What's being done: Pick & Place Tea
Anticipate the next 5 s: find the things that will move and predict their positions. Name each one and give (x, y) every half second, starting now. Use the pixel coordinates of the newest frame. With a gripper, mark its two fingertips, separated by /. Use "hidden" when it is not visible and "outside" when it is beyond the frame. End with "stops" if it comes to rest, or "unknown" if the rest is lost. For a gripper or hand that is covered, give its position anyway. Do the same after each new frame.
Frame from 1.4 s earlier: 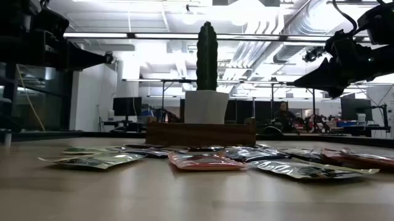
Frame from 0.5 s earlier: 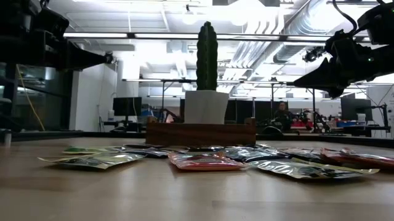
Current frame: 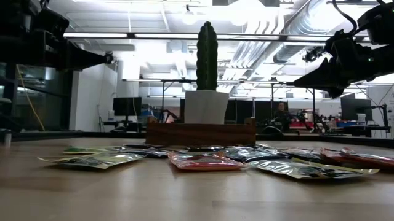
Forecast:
robot's left gripper: (107, 53)/(107, 53) (107, 53)/(107, 53) (107, 53)/(107, 53) (98, 35)/(98, 35) (106, 39)/(102, 35) (103, 43)/(91, 27) (85, 82)/(70, 63) (112, 106)/(104, 87) (108, 129)/(107, 117) (122, 119)/(120, 112) (113, 137)/(111, 134)

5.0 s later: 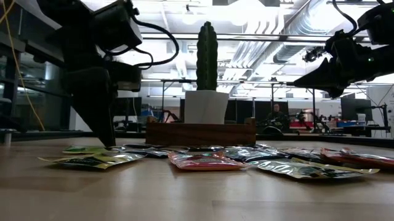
green and yellow tea packet: (91, 150) (96, 149) (101, 147) (105, 145) (112, 128) (138, 98) (152, 94) (160, 98) (169, 102) (170, 107) (170, 114)
robot's left gripper: (113, 137)/(111, 134) (110, 147)/(105, 148) (108, 147)/(106, 149) (106, 148)/(106, 148) (115, 118)/(115, 118) (146, 82)/(146, 82) (155, 63)/(155, 63) (166, 78)/(166, 78) (171, 87)/(171, 87) (169, 92)/(169, 92) (169, 99)/(169, 99)

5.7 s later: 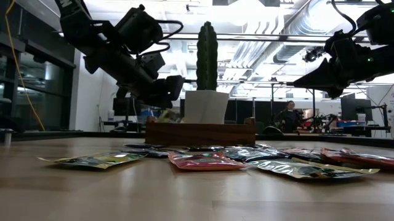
robot's left gripper: (168, 97)/(174, 97) (181, 73)/(187, 72) (178, 60)/(178, 56) (139, 49)/(139, 40) (79, 57)/(76, 43) (54, 87)/(34, 81) (76, 95)/(49, 103) (57, 119)/(26, 128) (60, 119)/(31, 128) (71, 117)/(46, 127) (64, 127)/(35, 138)

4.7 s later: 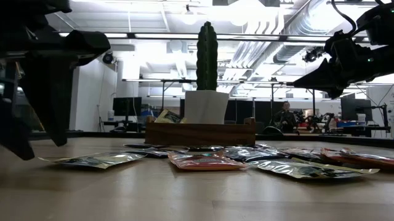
yellow tea packet with black stripe: (95, 160) (96, 160) (99, 160) (108, 159) (115, 155) (113, 148) (112, 140) (105, 139) (101, 141) (116, 141) (132, 141)
dark foil tea packet: (150, 152) (150, 152) (150, 152) (150, 152) (152, 152) (152, 152) (153, 152) (153, 152) (153, 152) (162, 152) (171, 151)
robot's left gripper: (58, 123)/(29, 132) (56, 146)/(24, 159) (74, 140)/(49, 153) (78, 153)/(56, 167) (74, 169)/(61, 177) (62, 175)/(62, 175) (85, 100)/(85, 100) (71, 99)/(71, 99) (87, 104)/(87, 104) (146, 104)/(146, 104) (132, 108)/(132, 108)
robot's right gripper: (294, 85)/(294, 85) (294, 85)/(294, 85) (294, 85)/(294, 85) (294, 85)/(294, 85) (294, 85)/(294, 85) (294, 85)/(294, 85) (294, 85)/(294, 85) (294, 85)/(294, 85) (294, 85)/(294, 85) (294, 84)/(294, 84) (304, 60)/(304, 61)

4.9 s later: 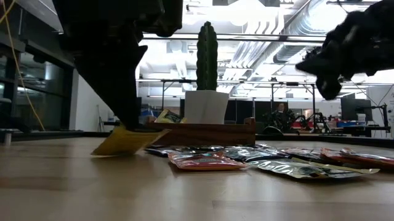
yellow tea packet with black stripe: (130, 141) (139, 140) (148, 139) (157, 138) (168, 136) (183, 135) (191, 131) (197, 125) (206, 122) (215, 119) (222, 95)
dark foil tea packet: (170, 151) (177, 151) (184, 150) stops
robot's left gripper: (134, 108)/(134, 108) (129, 109)/(129, 109) (138, 106)/(138, 106) (153, 101)/(153, 101) (164, 97)/(164, 97) (180, 93)/(180, 93) (189, 78)/(189, 78) (191, 78)/(191, 78) (194, 76)/(194, 76) (190, 54)/(191, 54) (182, 60)/(183, 60)
robot's right gripper: (297, 66)/(297, 66) (303, 49)/(303, 50) (271, 96)/(270, 95) (229, 91)/(218, 88) (220, 104)/(201, 95) (224, 109)/(205, 99) (227, 115)/(209, 105) (221, 111)/(211, 106) (218, 111)/(218, 111) (229, 102)/(229, 102) (240, 52)/(239, 52)

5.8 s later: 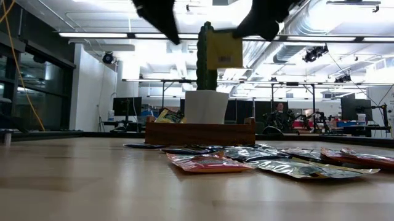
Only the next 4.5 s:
yellow tea packet with black stripe: (225, 49) (225, 21) (234, 6) (239, 0) (238, 16) (254, 2) hidden hidden hidden hidden
robot's left gripper: (177, 33)/(178, 33) (177, 28)/(179, 28) (185, 24)/(189, 21) (186, 24)/(189, 21) (209, 16)/(215, 6) outside outside outside outside outside
robot's right gripper: (233, 35)/(233, 35) (232, 5)/(232, 5) outside outside (252, 6)/(252, 6) outside outside outside outside outside

